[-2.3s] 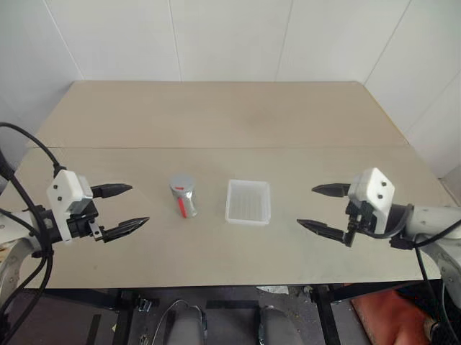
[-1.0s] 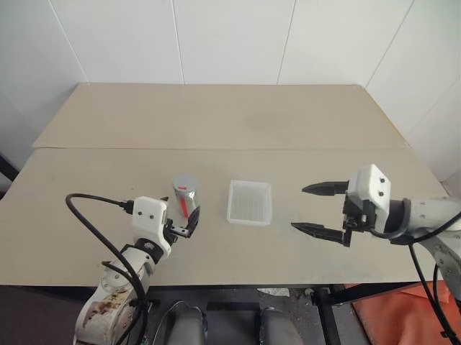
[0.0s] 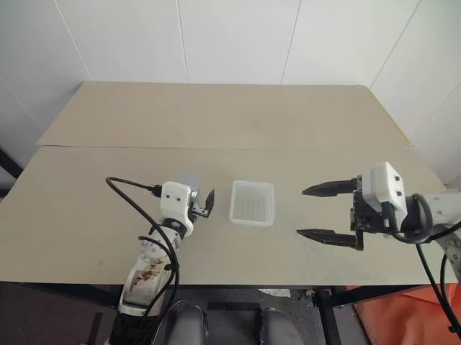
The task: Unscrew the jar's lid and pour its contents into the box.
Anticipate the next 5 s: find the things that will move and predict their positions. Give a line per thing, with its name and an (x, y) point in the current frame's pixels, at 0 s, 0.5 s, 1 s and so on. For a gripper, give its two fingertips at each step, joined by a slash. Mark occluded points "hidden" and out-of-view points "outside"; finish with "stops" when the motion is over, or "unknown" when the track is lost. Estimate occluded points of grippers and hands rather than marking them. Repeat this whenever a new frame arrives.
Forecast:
silver jar with red stripe: (190, 198) (189, 191) (188, 165) (201, 162) (210, 164) (208, 172) (203, 178) (200, 172) (203, 169) (196, 172) (195, 173)
gray lid with red mark: (187, 183) (186, 175) (183, 141) (198, 137) (208, 140) (205, 147) (200, 153) (197, 149) (201, 146) (192, 149) (191, 151)
left gripper: (179, 183)/(214, 189) (178, 176)/(203, 179) (199, 150)/(207, 163) (217, 149)/(221, 165) (226, 154)/(229, 170) (224, 163)/(226, 180) (221, 169)/(220, 188) (219, 161)/(217, 179) (219, 157)/(219, 174) (212, 159)/(213, 178) (212, 160)/(212, 179)
right gripper: (301, 193)/(296, 231) (297, 187)/(290, 227) (242, 130)/(226, 163) (217, 120)/(198, 148) (203, 126)/(188, 151) (191, 136)/(190, 162) (197, 135)/(204, 167) (208, 122)/(200, 156) (194, 126)/(176, 154) (224, 121)/(205, 146) (238, 118)/(222, 146)

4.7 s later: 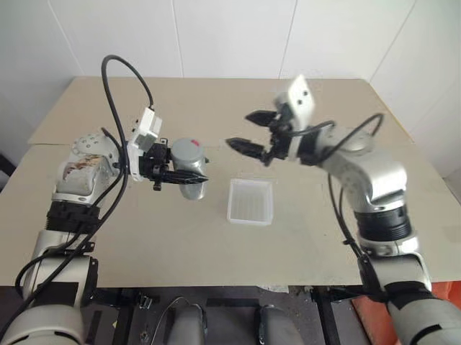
silver jar with red stripe: (191, 173) (197, 172) (205, 168) (202, 169) (199, 170) stops
gray lid with red mark: (187, 150) (194, 151) (202, 147) (200, 147) (196, 148) stops
left gripper: (209, 160)/(209, 179) (214, 160)/(215, 178) (221, 157)/(223, 174) (219, 157)/(220, 174) (216, 158)/(217, 175) stops
right gripper: (245, 117)/(225, 141) (234, 119)/(219, 149) (194, 121)/(177, 152) (207, 122)/(189, 150) (223, 122)/(204, 148) (238, 121)/(219, 147) (202, 127)/(184, 158) (194, 134)/(178, 160) (192, 135)/(175, 162) (191, 133)/(174, 161) (187, 135)/(172, 157)

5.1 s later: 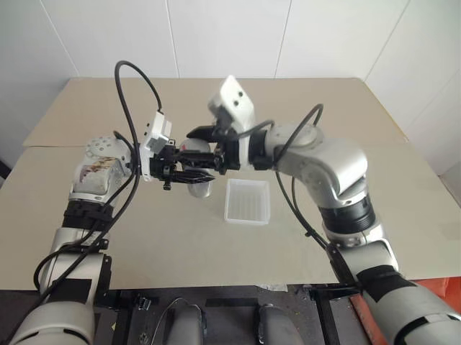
silver jar with red stripe: (198, 172) (197, 179) (205, 160) (233, 151) (256, 154) (234, 145) (203, 132) (235, 108) (263, 156) (260, 155) (241, 141)
gray lid with red mark: (194, 148) (290, 132) (303, 204) (304, 206) stops
left gripper: (214, 160)/(215, 178) (214, 169)/(215, 186) (214, 151)/(223, 166) (234, 153)/(248, 146) (267, 162)/(275, 157) (238, 147)/(251, 144) (193, 130)/(217, 132) (236, 111)/(256, 103) (274, 166)/(282, 163) (272, 163)/(279, 158) (242, 143)/(258, 135)
right gripper: (186, 136)/(171, 156) (274, 121)/(259, 136) (303, 193)/(282, 204) (294, 183)/(279, 201) (282, 187)/(270, 206) (282, 186)/(269, 204) (284, 181)/(270, 198) (289, 178)/(274, 196) (292, 172)/(277, 190) (290, 173)/(275, 191) (288, 173)/(273, 191)

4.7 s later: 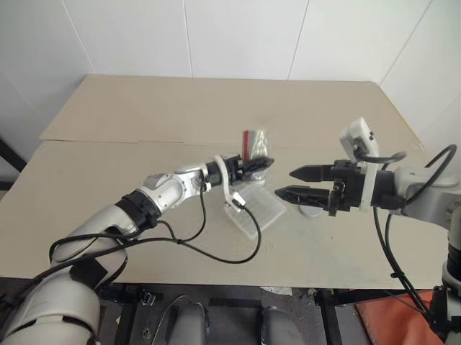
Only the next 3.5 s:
silver jar with red stripe: (255, 157) (232, 130) (202, 146) (223, 158) (258, 160) (238, 142) (201, 149) (200, 167)
left gripper: (267, 164)/(274, 160) (225, 129)/(248, 119) (191, 140)/(215, 141) (223, 159)/(238, 160) (270, 168)/(277, 165) (235, 143)/(254, 135) (192, 142)/(216, 146) (186, 165)/(219, 175)
right gripper: (289, 174)/(274, 192) (287, 172)/(272, 191) (283, 172)/(268, 190) (289, 169)/(274, 186) (297, 163)/(282, 181) (298, 162)/(282, 180) (297, 163)/(282, 180) (295, 166)/(281, 184)

